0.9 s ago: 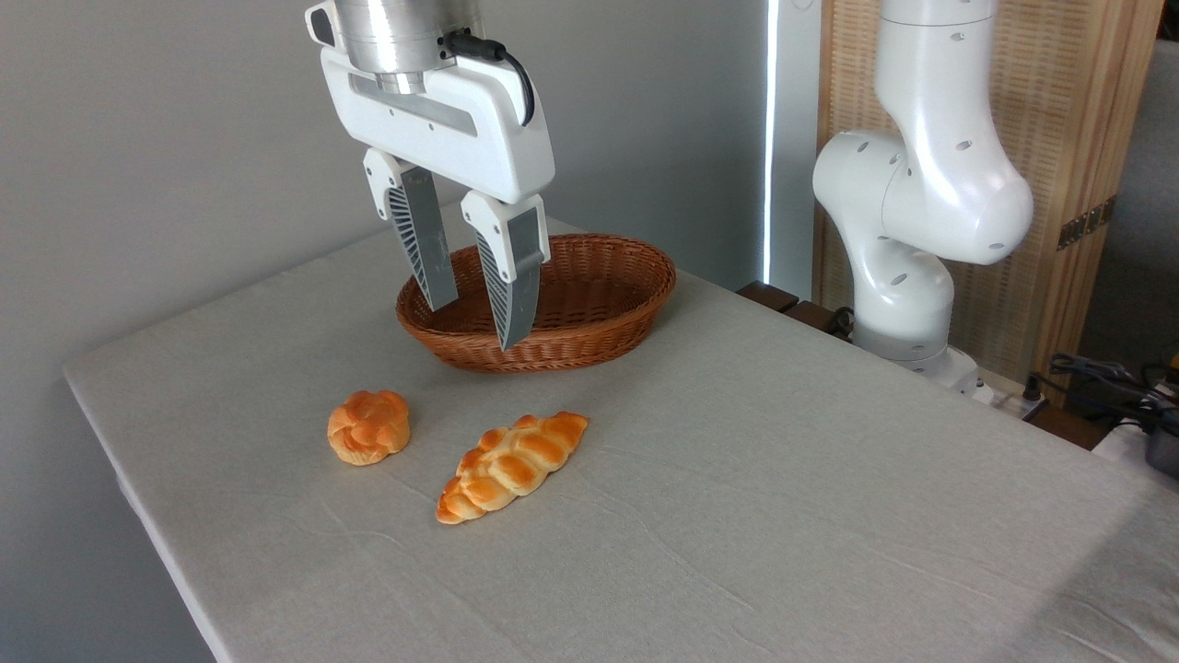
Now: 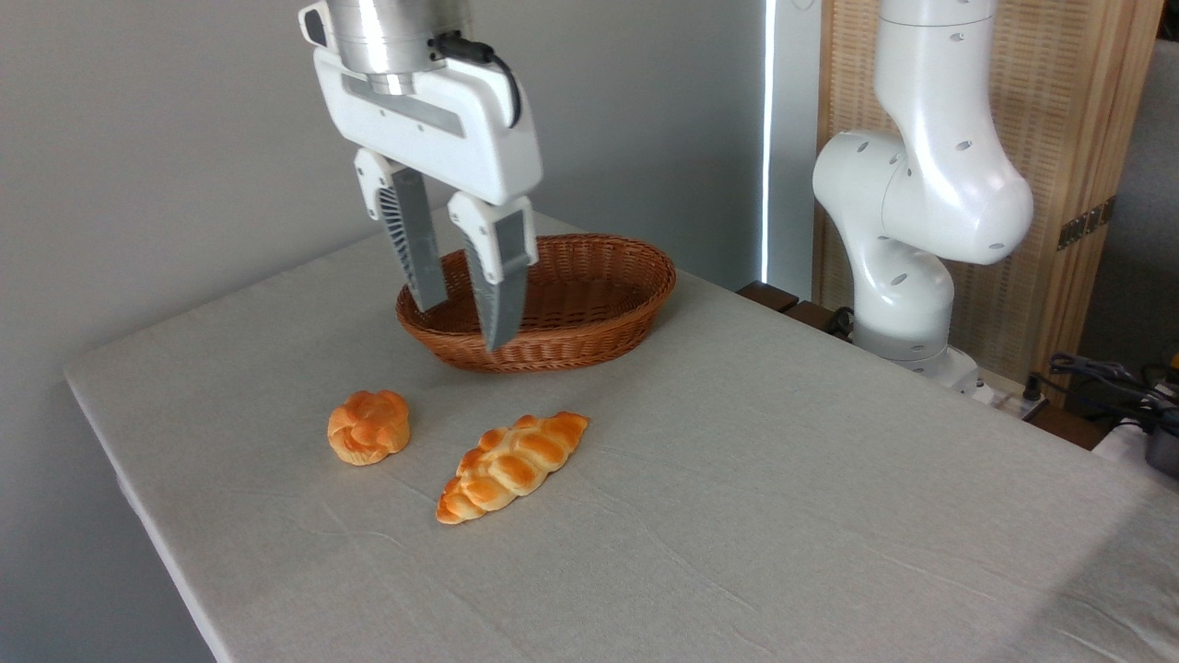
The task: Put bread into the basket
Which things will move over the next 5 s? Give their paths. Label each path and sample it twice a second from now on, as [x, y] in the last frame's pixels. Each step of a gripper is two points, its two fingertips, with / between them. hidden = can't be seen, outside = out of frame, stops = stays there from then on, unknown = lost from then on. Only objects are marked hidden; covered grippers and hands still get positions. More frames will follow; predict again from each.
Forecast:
round bread roll: [368, 427] [368, 427] [368, 427] [366, 423] [365, 421] [365, 421] [337, 371] [403, 287] [474, 281] [485, 303] [486, 310]
robot gripper: [431, 308]/[496, 352] [352, 343]/[383, 390] [356, 398]/[374, 435] [358, 410]/[375, 444] [361, 419]/[372, 443] [363, 424]/[368, 437] [339, 375]/[343, 383] [404, 291]/[409, 298] [468, 281]/[472, 288] [448, 287]/[462, 305] [405, 270]/[435, 307]

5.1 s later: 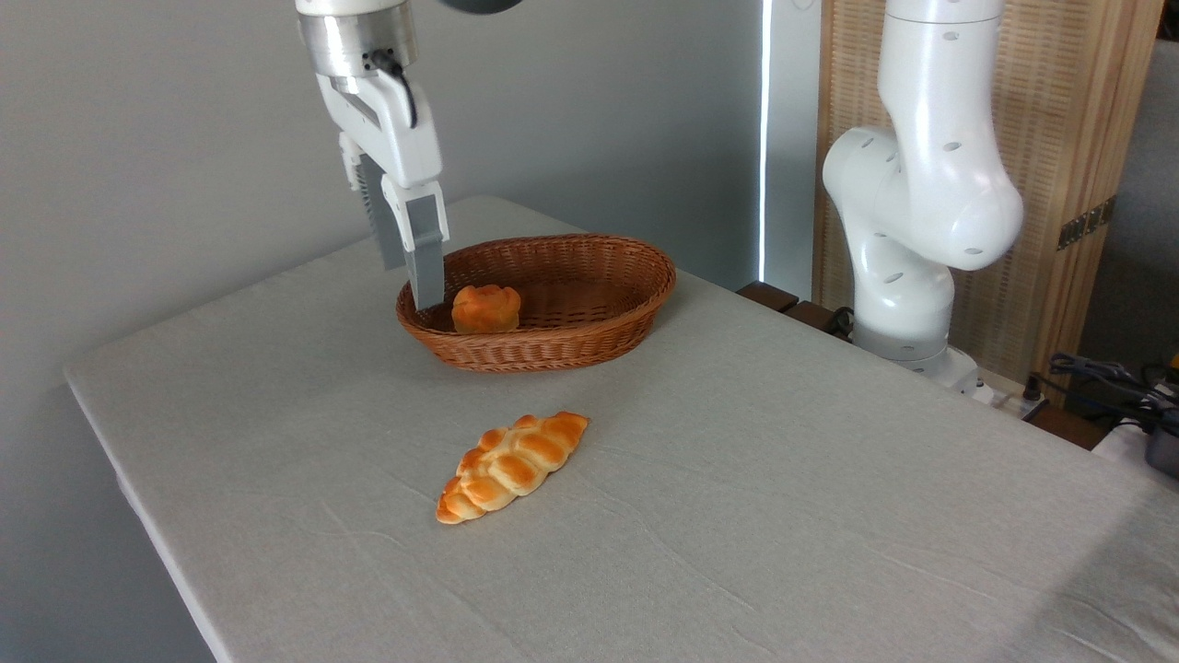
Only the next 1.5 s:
robot gripper: [396, 267]/[429, 308] [412, 301]/[476, 342] [417, 306]/[479, 347] [422, 308]/[488, 350]

